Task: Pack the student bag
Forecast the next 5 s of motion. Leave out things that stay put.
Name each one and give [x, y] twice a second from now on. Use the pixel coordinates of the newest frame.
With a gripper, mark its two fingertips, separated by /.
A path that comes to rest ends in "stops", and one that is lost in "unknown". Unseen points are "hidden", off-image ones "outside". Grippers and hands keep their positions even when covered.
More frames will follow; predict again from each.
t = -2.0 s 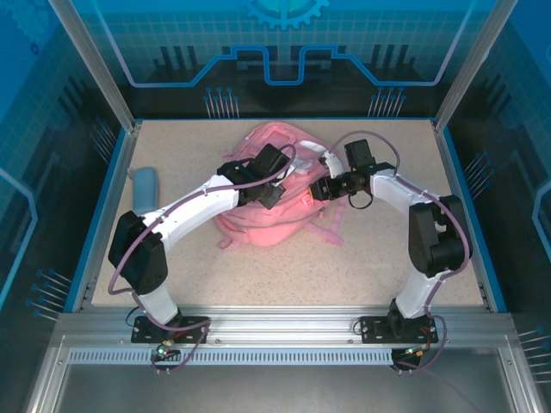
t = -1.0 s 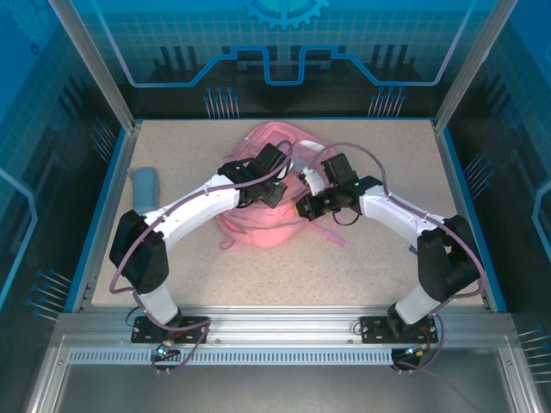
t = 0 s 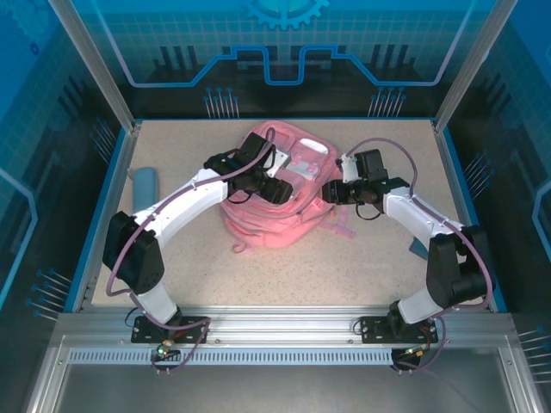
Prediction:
pink backpack: [280, 183] [279, 183] [277, 183] [275, 183] [269, 183] [268, 183] [267, 183] [271, 183] [275, 183] [279, 184] [282, 184]
robot's left gripper: [269, 184]/[286, 193] [276, 212]/[293, 214] [285, 222]/[299, 222] [285, 226]/[296, 224] [279, 226]/[289, 224] [278, 221]/[283, 219] [279, 220]/[281, 219] [273, 222]/[274, 222] [249, 219]/[249, 219] [251, 220]/[252, 220] [253, 222]/[256, 222]
robot's right gripper: [323, 193]/[332, 193] [308, 190]/[320, 197] [294, 187]/[303, 193] [294, 190]/[295, 191] [284, 189]/[285, 189] [281, 185]/[282, 185] [284, 185]/[284, 186] [291, 187]/[291, 187] [301, 189]/[302, 189] [305, 188]/[306, 188] [306, 187]/[307, 187]

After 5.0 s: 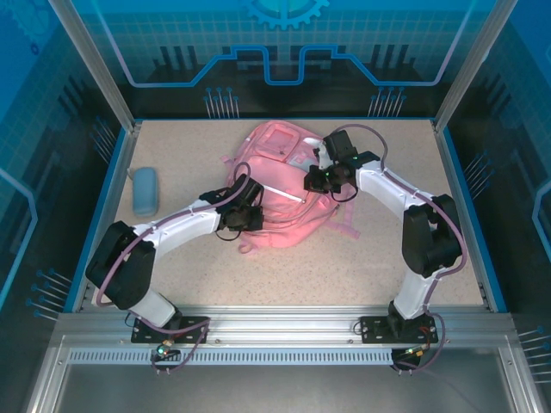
pink backpack: [282, 184] [292, 187] [302, 191] [309, 192] [310, 191] [311, 191] [308, 187] [299, 182] [283, 177] stops
robot's left gripper: [254, 222]/[256, 222] [253, 215]/[253, 215] [283, 221]/[283, 221] [307, 227]/[307, 227] [309, 227]/[309, 227] [293, 224]/[294, 224] [261, 209]/[261, 209] [250, 196]/[251, 196] [237, 186]/[255, 189] [240, 180]/[267, 185] [230, 176]/[259, 178]
robot's right gripper: [306, 187]/[306, 187] [320, 184]/[323, 184] [325, 187]/[340, 196] [331, 209]/[341, 224] [334, 208]/[339, 216] [342, 200]/[343, 201] [342, 201]/[343, 201] [314, 197]/[315, 197] [309, 187]/[331, 193] [399, 215]/[425, 230] [401, 226]/[424, 243]

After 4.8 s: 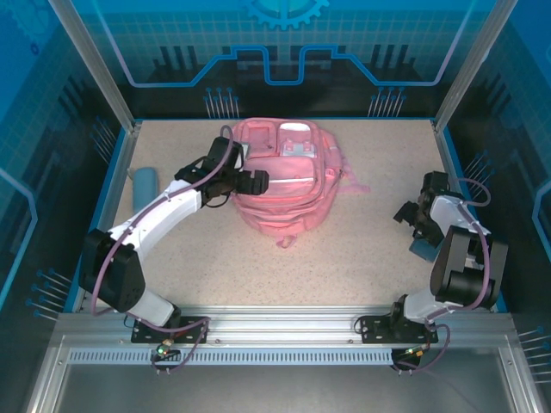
light blue glasses case: [146, 191] [146, 191] [146, 191] [145, 191] [145, 190] [150, 186] [190, 176] [225, 174] [256, 174] [310, 167] [353, 175]
dark teal wallet: [425, 246] [421, 241] [409, 236] [399, 232] [399, 232] [399, 232] [399, 232] hidden hidden [399, 232] [399, 232]
robot's left gripper: [234, 178]/[262, 181] [221, 175]/[250, 172] [164, 189]/[189, 173] [130, 187]/[155, 171] [135, 197]/[162, 188] [142, 194]/[159, 188] [184, 176]/[199, 165] [228, 190]/[239, 175] [234, 190]/[245, 171] [239, 178]/[263, 169] [276, 182]/[295, 197]
robot's right gripper: [403, 222]/[427, 239] [394, 223]/[416, 240] [371, 215]/[396, 230] [367, 201]/[394, 214] [362, 197]/[388, 211] [357, 197]/[383, 210] [304, 197]/[327, 201] [241, 210]/[260, 207] [239, 197]/[249, 196] [307, 186]/[316, 187] [353, 191]/[362, 195]

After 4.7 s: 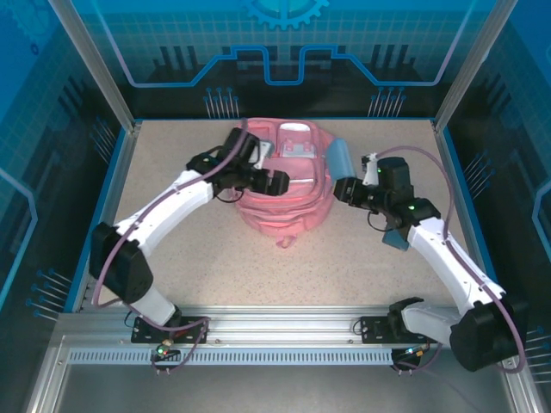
pink backpack: [284, 177] [284, 177] [283, 176] [292, 180] [300, 184] [303, 186] [304, 186] [284, 185] [270, 187] stops
light blue glasses case: [342, 166] [361, 181] [362, 183] [344, 180] [327, 177] [320, 177] [319, 179] [307, 180] hidden hidden hidden
robot's left gripper: [258, 179]/[284, 185] [274, 184]/[289, 202] [278, 185]/[284, 194] [288, 158]/[288, 158] [307, 152]/[308, 153] [310, 153]/[310, 154] [309, 154]/[309, 154] [291, 162]/[291, 162] [295, 177]/[306, 180] [254, 187]/[278, 182] [211, 221]/[235, 208]
robot's right gripper: [335, 187]/[345, 189] [354, 198]/[363, 202] [354, 200]/[363, 205] [354, 205]/[364, 209] [335, 198]/[341, 204] [308, 177]/[319, 188] [334, 197]/[348, 208] [333, 217]/[341, 223] [337, 201]/[352, 208] [306, 221]/[325, 221] [263, 239]/[279, 238]

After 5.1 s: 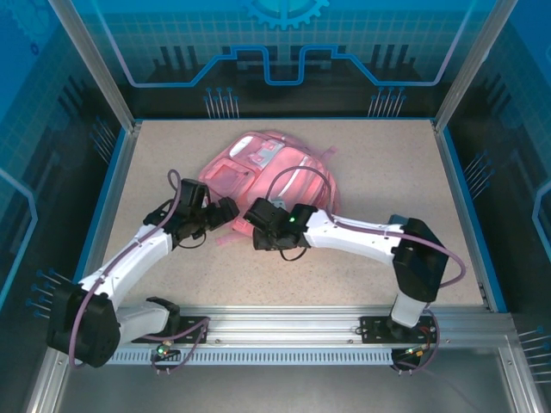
pink backpack: [269, 189] [269, 189] [268, 189] [268, 189] [268, 189] [265, 189] [250, 190] [242, 191] stops
robot's left gripper: [209, 224]/[233, 211] [209, 226]/[232, 211] [218, 228]/[237, 212] [243, 225]/[254, 211] [250, 214]/[251, 212] [244, 213]/[245, 212] [198, 218]/[212, 204] [202, 222]/[211, 208] [212, 216]/[213, 215] [209, 216]/[210, 215] [211, 223]/[212, 222]
robot's right gripper: [261, 240]/[277, 239] [266, 241]/[276, 241] [272, 240]/[273, 240] [268, 233]/[269, 233] [281, 234]/[282, 234] [315, 213]/[316, 213] [256, 224]/[256, 223] [230, 223]/[231, 223] [235, 225]/[235, 225] [281, 210]/[281, 210] [288, 199]/[288, 199]

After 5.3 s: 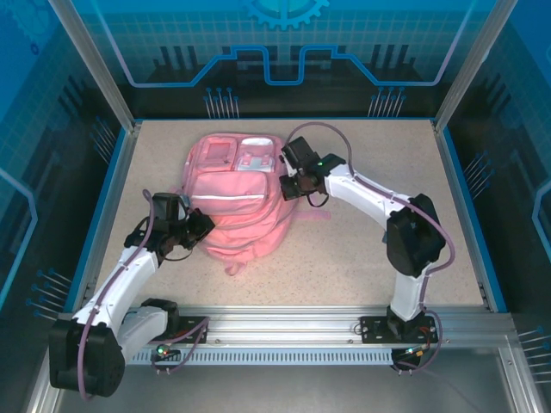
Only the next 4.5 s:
pink backpack: [240, 196] [246, 198] [260, 199] stops
robot's left gripper: [212, 226]/[212, 225] [219, 225]/[219, 225] [231, 227]/[239, 222] [213, 229]/[233, 215] [211, 225]/[233, 211] [218, 212]/[239, 200] [233, 201]/[252, 191] [271, 181]/[279, 178] [272, 181]/[278, 179] [276, 180]/[280, 178]
robot's right gripper: [290, 189]/[291, 189] [295, 187]/[296, 187] [310, 174]/[328, 172] [286, 190]/[303, 187] [278, 199]/[291, 194] [282, 204]/[295, 197] [278, 202]/[289, 195] [287, 213]/[295, 206] [293, 211]/[294, 211] [285, 223]/[285, 223]

